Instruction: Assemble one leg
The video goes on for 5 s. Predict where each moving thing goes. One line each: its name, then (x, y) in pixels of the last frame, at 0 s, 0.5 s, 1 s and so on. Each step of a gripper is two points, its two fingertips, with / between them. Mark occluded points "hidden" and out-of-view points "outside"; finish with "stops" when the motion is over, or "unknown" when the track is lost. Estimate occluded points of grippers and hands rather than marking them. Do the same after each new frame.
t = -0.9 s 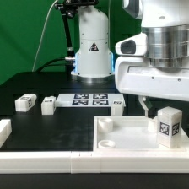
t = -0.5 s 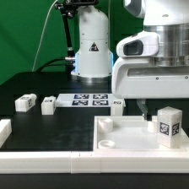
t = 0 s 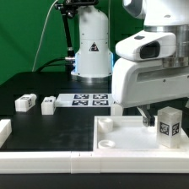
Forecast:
gripper: (153, 124)/(184, 118) (158, 124)/(176, 119) (160, 122)/(177, 122) (162, 121)/(177, 124) (160, 120)/(181, 126) (154, 120)/outside (152, 125)/(187, 121) (161, 125)/(178, 123) (160, 124)/(177, 124) (158, 123)/(174, 125) (155, 121)/(177, 127)

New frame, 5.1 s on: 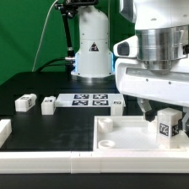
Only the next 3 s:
white table leg with markers: (169, 129) (169, 129) (169, 129) (169, 129) (167, 129) (165, 128) (156, 128)
white square tabletop: (138, 136) (138, 136) (138, 136) (138, 136) (137, 136) (135, 135) (128, 133)
gripper: (152, 121)/(182, 128) (151, 122)/(187, 125) (151, 125)/(187, 122) (154, 127)/(180, 121) (160, 125)/(175, 123) (159, 123)/(175, 124) (148, 121)/(165, 125)

